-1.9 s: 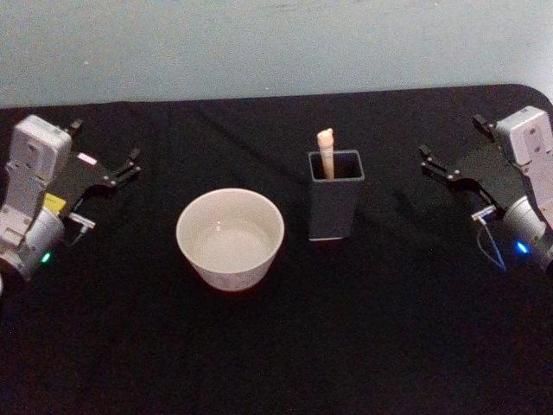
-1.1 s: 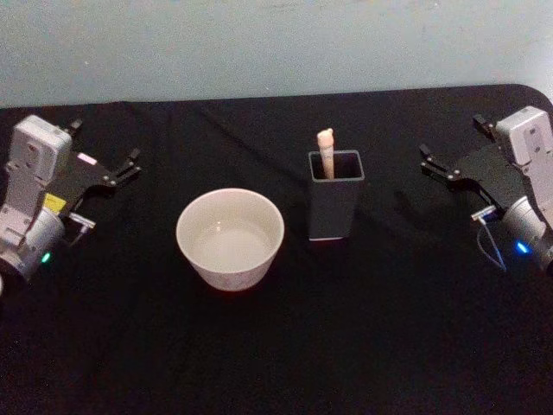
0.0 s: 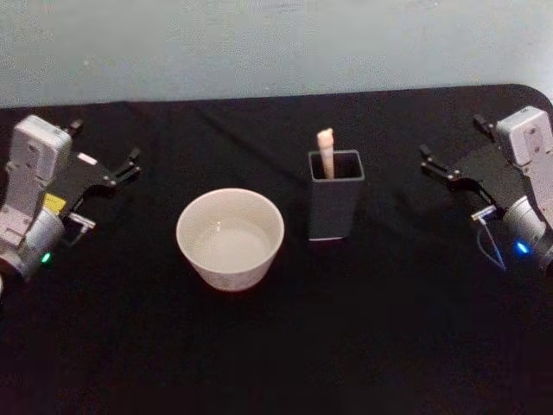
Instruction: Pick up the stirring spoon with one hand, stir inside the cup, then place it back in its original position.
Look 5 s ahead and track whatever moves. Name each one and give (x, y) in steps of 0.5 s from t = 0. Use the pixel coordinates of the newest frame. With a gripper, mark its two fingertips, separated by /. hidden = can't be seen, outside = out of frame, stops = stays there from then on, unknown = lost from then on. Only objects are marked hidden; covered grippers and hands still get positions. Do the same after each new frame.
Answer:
metal spoon with beige handle: (328, 177) (328, 177) (328, 177) (328, 177) (328, 177) (328, 177) (328, 177) (328, 177) (327, 176) (330, 159) (332, 143)
robot's right gripper: (425, 146)/(476, 117) (423, 141)/(475, 113) (385, 131)/(436, 102) (334, 158)/(381, 126) (308, 153)/(355, 124) (302, 151)/(350, 125) (300, 148)/(348, 124) (303, 146)/(344, 125) (315, 140)/(334, 131) (319, 139)/(331, 133) (324, 118)/(336, 112)

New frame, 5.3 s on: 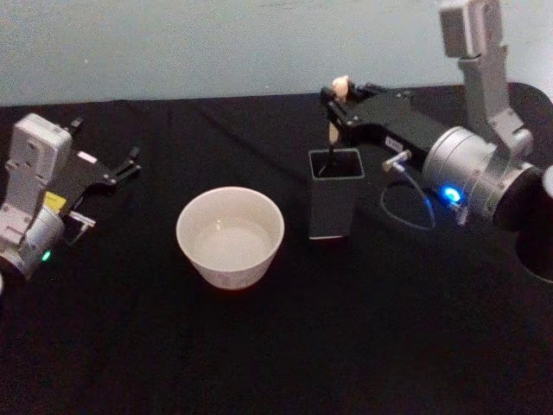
metal spoon with beige handle: (334, 133) (296, 134) (259, 135) (232, 166) (226, 193) (227, 196) (234, 196) (243, 196) (251, 197) (246, 196) (238, 195)
robot's right gripper: (328, 89)/(341, 83) (317, 46)/(331, 39) (261, 62)/(273, 54) (222, 122)/(232, 113) (217, 154)/(226, 143) (219, 157)/(228, 147) (223, 156)/(232, 147) (229, 157)/(238, 148) (244, 161)/(253, 151) (238, 177)/(247, 165) (217, 182)/(226, 171)

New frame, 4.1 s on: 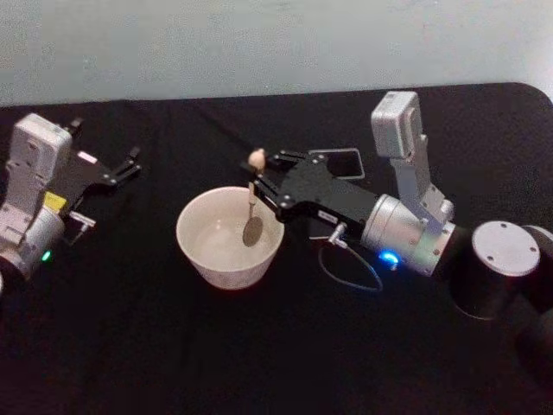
metal spoon with beige handle: (253, 197) (245, 196) (236, 194) (228, 193) (247, 198) (250, 211) (235, 217) (220, 203) (235, 194) (246, 189) (237, 198)
robot's right gripper: (246, 163)/(255, 153) (234, 181)/(243, 169) (214, 178)/(223, 167) (219, 159)/(228, 149) (242, 157)/(251, 147) (247, 173)/(256, 162) (225, 184)/(234, 173) (211, 166)/(221, 155) (225, 150)/(234, 140) (243, 155)/(252, 145) (249, 172)/(258, 162)

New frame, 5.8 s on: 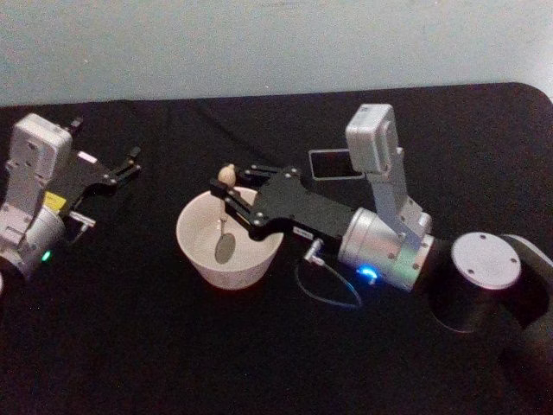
metal spoon with beige handle: (225, 214) (226, 194) (236, 182) (256, 155) (298, 102) (334, 106) (337, 117) (334, 144) (333, 169) (333, 180) (328, 179)
robot's right gripper: (216, 179)/(225, 168) (215, 157)/(225, 147) (227, 149)/(237, 140) (241, 116)/(252, 107) (293, 54)/(306, 46) (337, 50)/(351, 42) (336, 71)/(349, 63) (328, 103)/(341, 96) (329, 133)/(340, 127) (328, 146)/(340, 139) (324, 146)/(343, 135)

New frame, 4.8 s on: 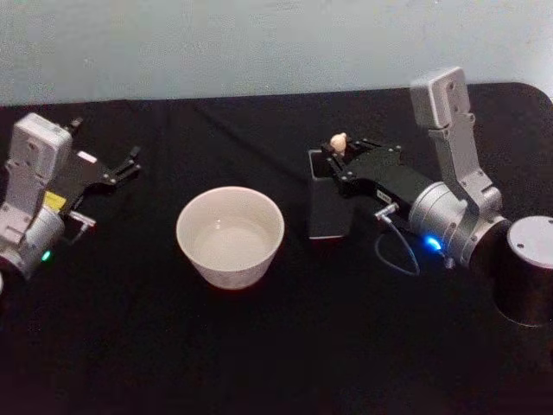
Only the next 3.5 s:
metal spoon with beige handle: (333, 181) (321, 177) stops
robot's right gripper: (328, 145)/(340, 138) (316, 149)/(350, 130) (310, 146)/(359, 120) (371, 77)/(427, 62) (383, 142)/(435, 127) stops

